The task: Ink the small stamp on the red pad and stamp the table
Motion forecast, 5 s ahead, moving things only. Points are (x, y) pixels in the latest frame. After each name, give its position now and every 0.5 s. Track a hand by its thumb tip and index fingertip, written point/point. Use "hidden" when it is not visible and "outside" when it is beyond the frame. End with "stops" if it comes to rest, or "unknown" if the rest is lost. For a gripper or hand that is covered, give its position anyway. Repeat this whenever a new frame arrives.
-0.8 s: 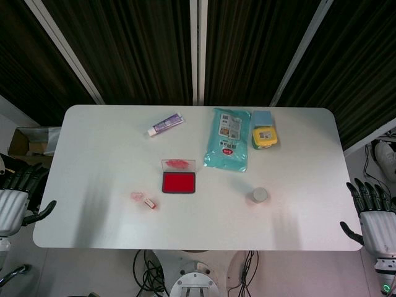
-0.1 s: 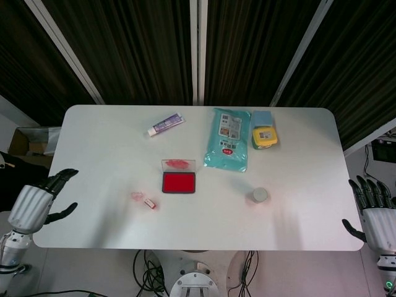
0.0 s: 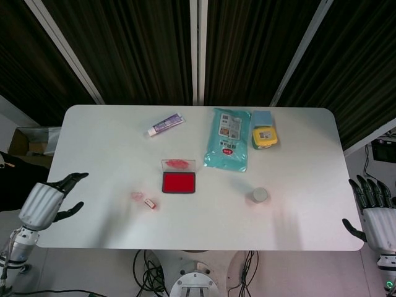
small white and red stamp: (150, 204) (150, 204) (150, 204) (150, 204) (150, 203) (150, 203) (151, 202) (155, 197) (176, 181) (180, 181) (181, 181)
left robot hand: (83, 203)/(88, 174) (120, 210)/(132, 187) (142, 212)/(157, 195) (147, 209)/(157, 198) (148, 206)/(154, 198) (149, 206)/(154, 199) (149, 205)/(153, 199) (155, 201)/(158, 193) (176, 185)/(179, 177) (181, 184)/(183, 176) (181, 185)/(184, 177)
right robot hand: (343, 220)/(350, 179) (347, 219)/(355, 179) (350, 219)/(358, 179) (351, 219)/(359, 179) (352, 219)/(361, 179) (354, 219)/(362, 178) (354, 219)/(363, 179) (351, 218)/(358, 179) (355, 220)/(364, 179) stops

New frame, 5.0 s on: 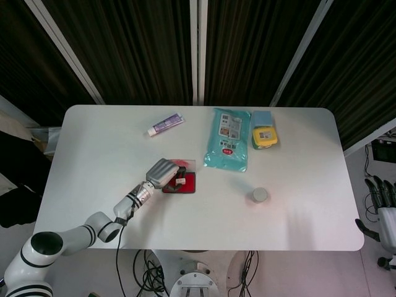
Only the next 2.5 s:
small white and red stamp: (181, 181) (169, 178) (131, 192) (134, 196) stops
left robot hand: (181, 185)/(184, 177) (170, 182)/(171, 174) (130, 196)/(131, 188) (135, 200)/(136, 192) (134, 199)/(137, 190) (132, 200)/(140, 184)

